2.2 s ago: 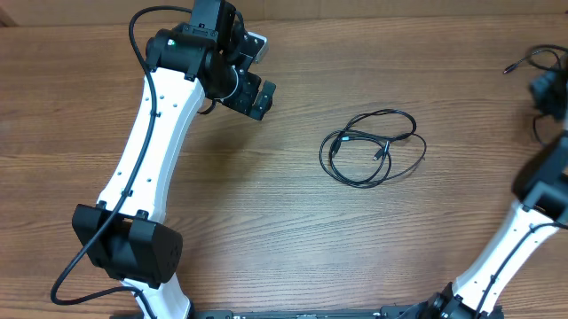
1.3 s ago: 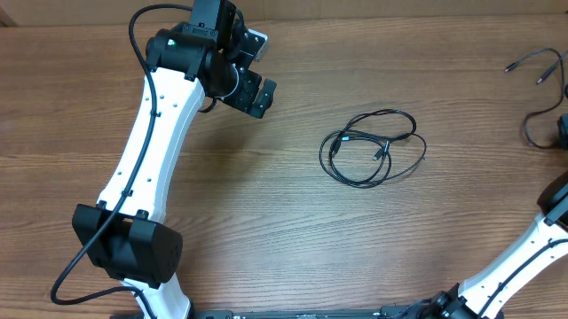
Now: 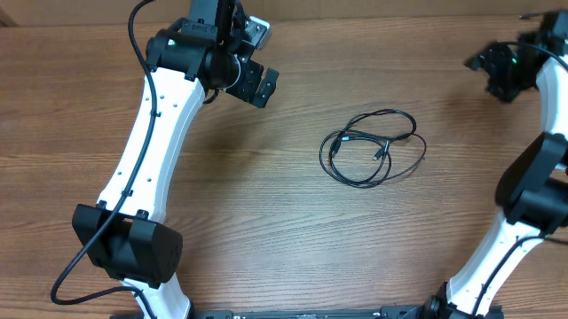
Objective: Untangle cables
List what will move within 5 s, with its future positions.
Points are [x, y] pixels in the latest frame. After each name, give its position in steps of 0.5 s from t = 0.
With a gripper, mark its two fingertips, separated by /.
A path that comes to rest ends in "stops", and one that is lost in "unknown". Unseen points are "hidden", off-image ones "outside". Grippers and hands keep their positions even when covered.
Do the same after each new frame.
thick black USB cable: [370, 146] [370, 146] [370, 146] [364, 145] [358, 145] [370, 35] [376, 44] [408, 55] [377, 12] [375, 28] [375, 41]
thin black cable with silver plug: [373, 156] [373, 156] [373, 156] [367, 155] [361, 154] [350, 70] [373, 65] [371, 92] [351, 16] [333, 55] [335, 57]
robot's left gripper: [233, 71]/[273, 89] [223, 31]/[268, 47] [219, 25]/[266, 40] [219, 29]/[265, 45] [218, 40]/[263, 55] [218, 37]/[264, 53] outside/[332, 14] outside/[343, 21] [281, 2]/[312, 19] [281, 2]/[308, 22] [280, 8]/[308, 31]
robot's right gripper: [468, 64]/[487, 86] [431, 89]/[464, 81] [397, 100]/[414, 91] [388, 135]/[404, 133] [379, 115]/[379, 115] outside outside outside outside outside outside

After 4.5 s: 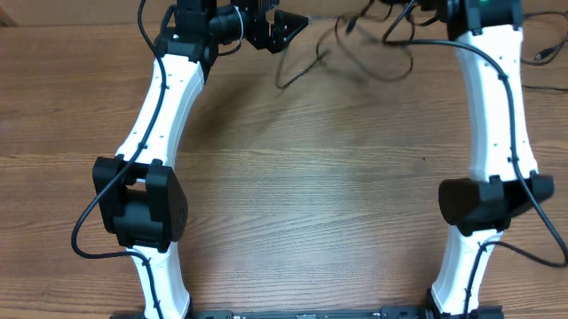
thick black USB cable: [375, 28] [375, 41] [380, 47] [381, 49] [378, 50] [379, 53] [378, 53] [368, 46] [364, 48] [422, 135] [439, 90]
thin black cable with silver plug: [333, 55] [335, 57] [337, 60] [337, 59] [335, 59] [335, 62] [336, 62] [325, 61] [252, 60] [165, 70] [190, 65]
robot's left gripper: [281, 2]/[308, 22] [280, 8]/[308, 31] [291, 19]/[319, 41] [305, 23]/[330, 46] [286, 16]/[313, 34] [295, 19]/[323, 39] [293, 20]/[321, 39] [323, 43]/[323, 43] [183, 25]/[183, 25] [133, 31]/[133, 31] [167, 27]/[167, 27]

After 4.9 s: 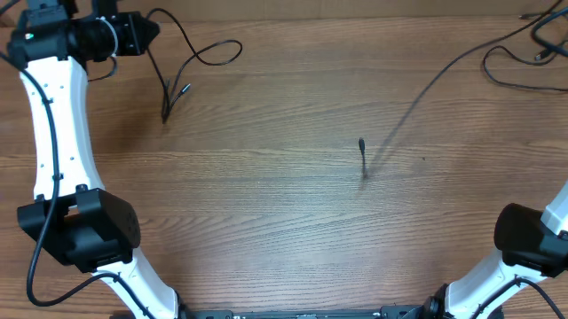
thick black USB cable: [439, 90] hidden hidden [565, 178] [555, 133] [533, 138] [521, 126] [532, 136] [528, 139] stops
thin black cable with silver plug: [186, 66] [205, 63] [217, 63] [219, 66] [224, 74] [224, 77] [225, 82] [225, 82] [225, 82] [225, 77] [274, 49]
robot's left gripper: [159, 28]/[159, 28] [196, 28]/[196, 28] [206, 30]/[206, 30] [209, 35]/[209, 35] [220, 43]/[220, 43] [221, 45]/[221, 45] [221, 53]/[221, 53] [221, 52]/[221, 52] [222, 53]/[223, 53] [222, 51]/[223, 51] outside
robot's right gripper: outside outside outside outside outside outside outside outside outside outside [473, 44]/[504, 46]

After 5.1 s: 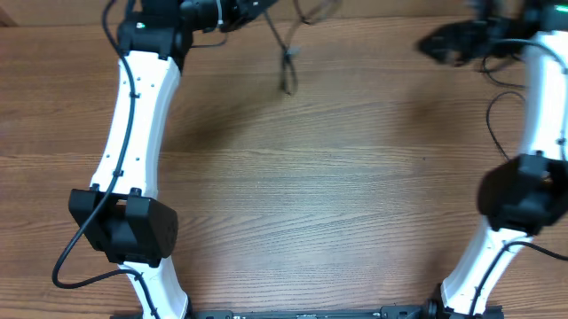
thin black cable with silver plug: [295, 43] [293, 46] [292, 50] [291, 53] [291, 53] [301, 65] [300, 65] [291, 56] [282, 47] [277, 49] [275, 51]
robot's left gripper: outside outside outside outside outside [311, 10]/[311, 10] [330, 6]/[330, 6] outside outside outside outside
robot's right gripper: [415, 45]/[445, 35] [321, 27]/outside [333, 9]/outside [339, 1]/outside [333, 14]/outside outside outside outside outside outside [298, 0]/outside

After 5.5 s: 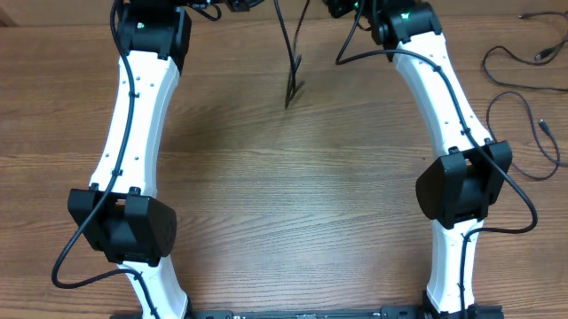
thin black cable with silver plug: [292, 51] [328, 27] [432, 43] [422, 98] hidden [546, 182] [552, 183] [551, 187] [550, 188] [550, 197] [550, 212]
robot's left gripper: outside outside outside outside outside [197, 6]/[246, 3] [197, 15]/[245, 13] [197, 21]/[245, 20] [198, 21]/[246, 20] [200, 23]/[247, 22] [201, 28]/[248, 26]

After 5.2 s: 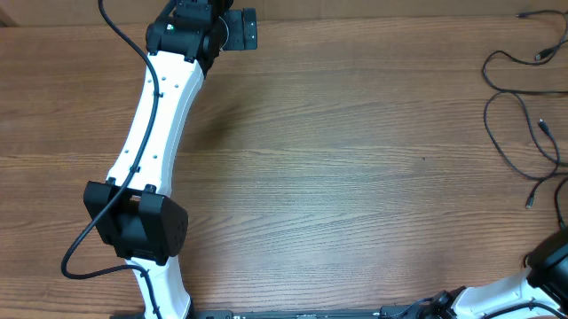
robot's left gripper: [201, 28]/[248, 26] [198, 28]/[245, 24] [185, 37]/[232, 32] [186, 59]/[232, 55] [186, 62]/[232, 59] [186, 61]/[232, 58] [186, 59]/[232, 57] [186, 58]/[232, 56] [186, 58]/[232, 56] [185, 65]/[232, 63] [184, 73]/[231, 72]
robot's right gripper: outside [438, 38]/[472, 46] [345, 26]/outside [431, 57]/[496, 31] [435, 98]/[489, 89] [409, 162]/[450, 160] [402, 180]/[441, 179] [394, 207]/[430, 209] stops

